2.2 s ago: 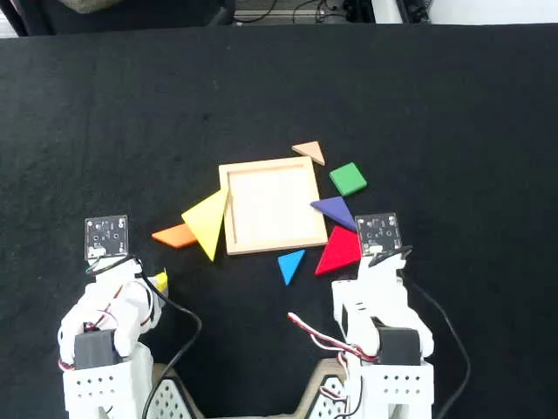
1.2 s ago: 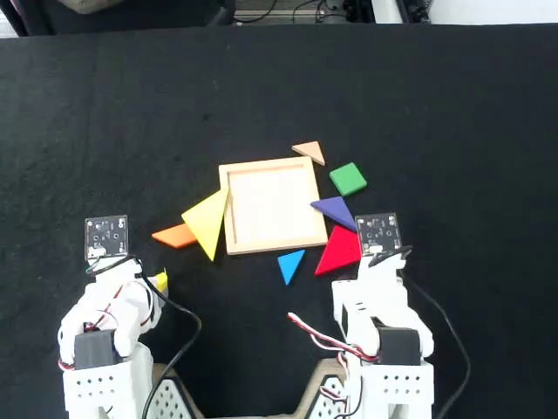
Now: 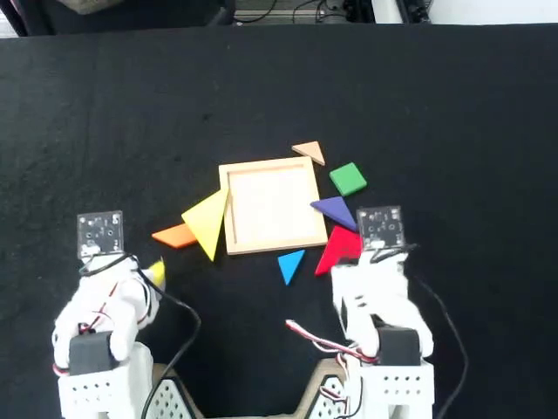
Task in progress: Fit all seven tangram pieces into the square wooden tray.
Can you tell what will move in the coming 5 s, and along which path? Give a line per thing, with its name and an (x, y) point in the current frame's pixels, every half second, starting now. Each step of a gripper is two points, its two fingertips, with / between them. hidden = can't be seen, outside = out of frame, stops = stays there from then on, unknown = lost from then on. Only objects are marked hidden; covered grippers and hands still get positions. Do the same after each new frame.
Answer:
left gripper: (118, 268)/(162, 258) (70, 243)/(124, 229) (45, 224)/(107, 213) (116, 233)/(173, 241) (186, 242)/(239, 269) (201, 223)/(254, 254) (186, 202)/(240, 229) (156, 195)/(212, 213) (109, 185)/(167, 185) (125, 196)/(180, 198) (117, 213)/(154, 209)
right gripper: (366, 259)/(374, 259) (393, 205)/(401, 205) (411, 164)/(420, 164) (396, 170)/(405, 169) (381, 176)/(390, 175) (374, 186)/(397, 183) (381, 199)/(423, 191) (396, 216)/(460, 205) (409, 235)/(506, 223) (398, 225)/(490, 212) (340, 187)/(379, 179)

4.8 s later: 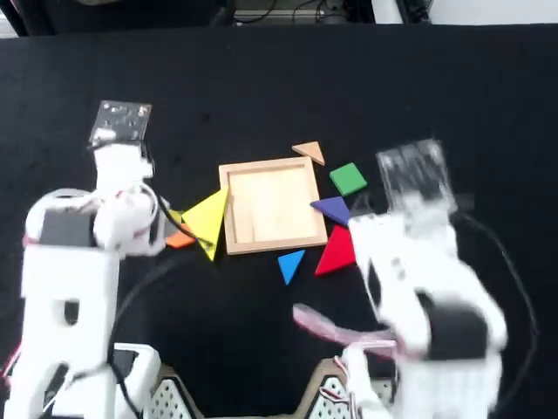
square wooden tray: (272, 205) (272, 205) (272, 205) (272, 205) (266, 209) (253, 219) (239, 226) (240, 222) (248, 213) (252, 222) (252, 222)
large yellow triangle: (208, 220) (208, 220) (208, 220) (208, 220) (201, 225) (188, 221) (174, 219) stops
orange parallelogram: (180, 235) (180, 235) (180, 235) (180, 235) (178, 236) (166, 237) (154, 238) stops
small blue triangle: (290, 264) (290, 264) (290, 264) (290, 264) (290, 264) (287, 276) (286, 282) stops
left gripper: (133, 207)/(172, 209) (94, 223)/(127, 208) (91, 223)/(122, 206) (104, 225)/(129, 210) stops
right gripper: (364, 194)/(408, 189) (304, 176)/(336, 166) (312, 171)/(337, 166) (312, 176)/(331, 173) (309, 182)/(325, 178) (295, 193)/(306, 190) (277, 193)/(286, 190) (279, 188)/(287, 185) (290, 182)/(299, 181) (290, 191)/(301, 189) (319, 183)/(335, 175)

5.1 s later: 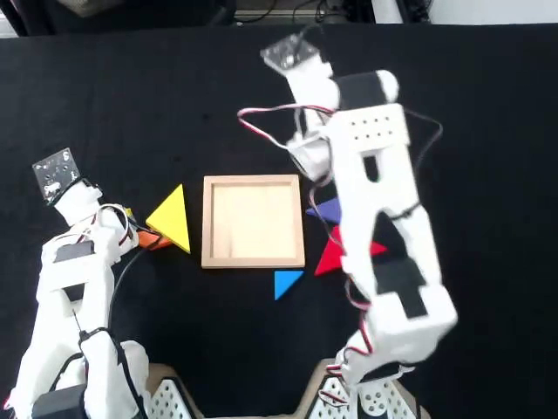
large red triangle: (346, 251) (346, 251) (346, 251) (346, 251) (346, 251) (343, 248) (346, 244) (349, 240) stops
right gripper: (324, 182)/(342, 172) (371, 227)/(388, 216) (372, 254)/(387, 243) (354, 263)/(361, 247) (352, 270)/(356, 247) (342, 261)/(346, 238) (344, 254)/(353, 234) (346, 248)/(359, 230) (348, 243)/(364, 227) stops

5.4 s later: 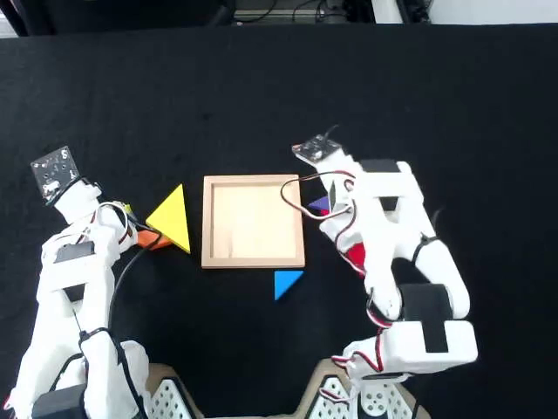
small blue triangle: (286, 282) (286, 282) (286, 282) (286, 282) (286, 282) (286, 282) (286, 282) (286, 282) (280, 322) stops
large red triangle: (351, 237) (351, 237) (350, 237) (350, 237) (350, 237) (350, 237) (345, 232) (340, 226) (314, 239) stops
right gripper: (346, 242)/(362, 225) (348, 244)/(363, 227) (345, 246)/(361, 230) (345, 245)/(362, 229) (344, 244)/(363, 230) (344, 244)/(364, 230) (340, 238)/(357, 223) (336, 232)/(350, 215) (291, 234)/(295, 209) (312, 205)/(326, 182) (335, 254)/(352, 237)

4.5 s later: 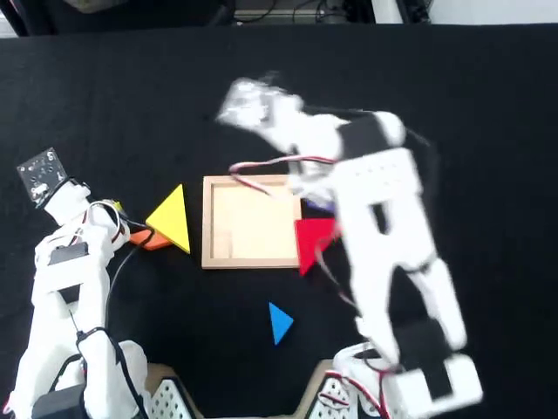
large red triangle: (314, 239) (314, 239) (313, 238) (307, 231) (305, 227) (306, 227) (306, 227) (296, 228) (272, 231) (251, 233) (247, 234)
right gripper: (312, 205)/(326, 182) (335, 254)/(352, 237) (330, 256)/(344, 238) (310, 249)/(320, 229) (313, 238)/(324, 217) (325, 239)/(334, 218) (333, 239)/(341, 218) (324, 240)/(332, 219) (300, 241)/(306, 220) (278, 238)/(285, 218) (267, 216)/(279, 200)

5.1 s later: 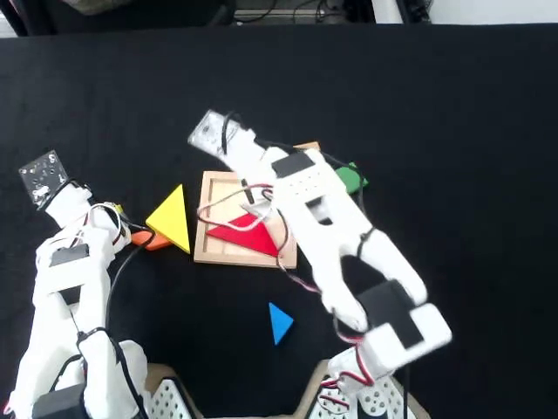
square wooden tray: (248, 219) (248, 219) (248, 220) (247, 224) (247, 229) (247, 233) (248, 228) stops
large red triangle: (247, 234) (247, 234) (251, 239) (249, 245) (246, 250) (244, 256) (247, 250) (248, 245) stops
left gripper: (93, 224)/(119, 207) (93, 224)/(119, 207) (93, 224)/(119, 207) (93, 224)/(119, 207) (93, 224)/(119, 207) (93, 224)/(119, 207) (93, 224)/(119, 207) (97, 224)/(122, 208) (114, 226)/(138, 216) (130, 235)/(141, 229) (139, 223)/(148, 220)
right gripper: (264, 212)/(278, 196) (255, 206)/(272, 196) (258, 215)/(275, 204) (265, 211)/(281, 201) (271, 207)/(287, 197) (278, 203)/(293, 194) (281, 188)/(296, 181) (291, 180)/(307, 173) (328, 201)/(347, 194) (348, 239)/(366, 235) (347, 244)/(365, 239)

